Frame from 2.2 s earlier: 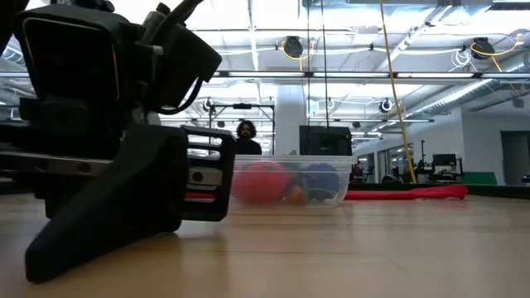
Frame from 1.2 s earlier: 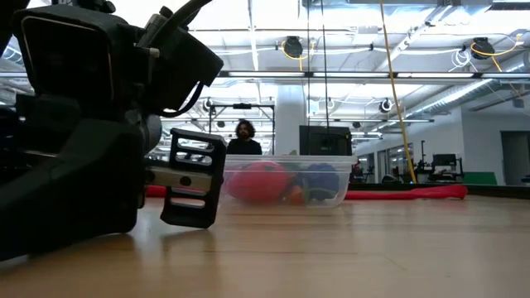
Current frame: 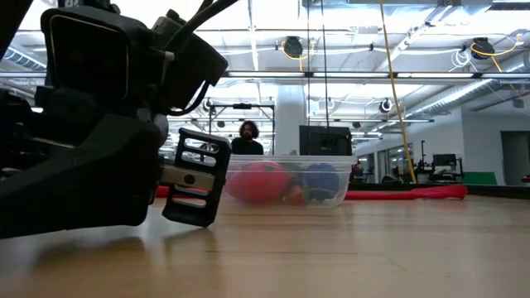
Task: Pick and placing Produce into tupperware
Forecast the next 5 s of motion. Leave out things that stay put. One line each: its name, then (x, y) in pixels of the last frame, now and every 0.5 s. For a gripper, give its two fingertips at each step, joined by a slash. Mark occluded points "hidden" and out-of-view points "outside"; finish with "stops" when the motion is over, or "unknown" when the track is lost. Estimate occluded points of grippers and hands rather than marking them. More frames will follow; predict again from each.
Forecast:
pink plush peach: hidden (0, 225) (18, 226) (18, 218) (24, 203) (36, 177) (98, 109) (178, 43) (237, 67) (246, 83) (243, 66)
robot's left gripper: outside outside (46, 264)/outside (2, 254)/outside (19, 249)/outside (45, 203)/outside (114, 129)/(45, 113) (187, 41)/(150, 27) (251, 70)/(238, 62) (258, 92)/(252, 84) (256, 101)/(253, 93)

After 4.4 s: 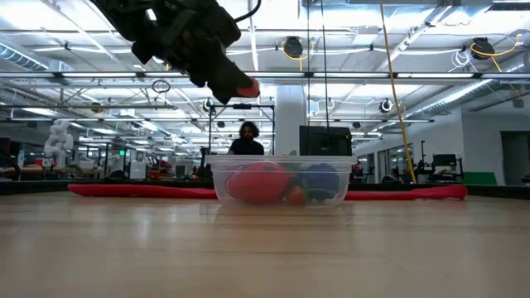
pink plush peach: (246, 86) (244, 69) (241, 52) (250, 77) (258, 121) (264, 132) (270, 134) (269, 142) (268, 153) (267, 158) (263, 166)
robot's left gripper: (258, 92)/(253, 84) (257, 101)/(253, 94) (258, 58)/(255, 49) (256, 77)/(254, 68) (262, 131)/(261, 125) (269, 141)/(268, 136) (275, 142)/(274, 138) (275, 143)/(275, 139) (274, 160)/(274, 157) (273, 162)/(273, 159) (272, 172)/(273, 170)

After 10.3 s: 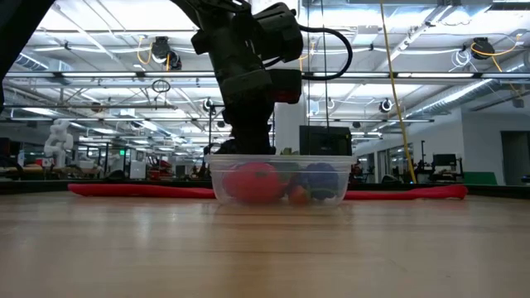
robot's left gripper: (267, 173)/(268, 167) (270, 152)/(271, 143) (238, 100)/(232, 80) outside outside outside outside (103, 24)/outside (101, 47)/(71, 16) (111, 75)/(77, 51) (125, 84)/(101, 65)
robot's right gripper: outside outside outside outside outside outside outside outside outside outside/(450, 13) outside/(445, 9)

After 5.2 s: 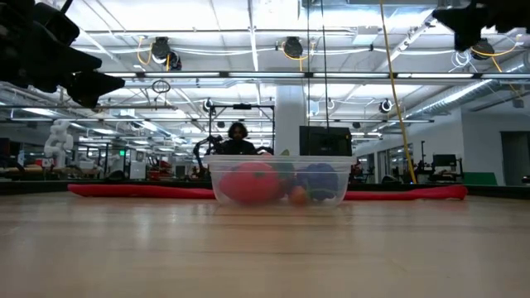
robot's right gripper: outside/(434, 10) (418, 49)/(407, 62) (414, 55)/(402, 67) (415, 66)/(401, 79) (419, 61)/(403, 73) (419, 53)/(403, 66) stops

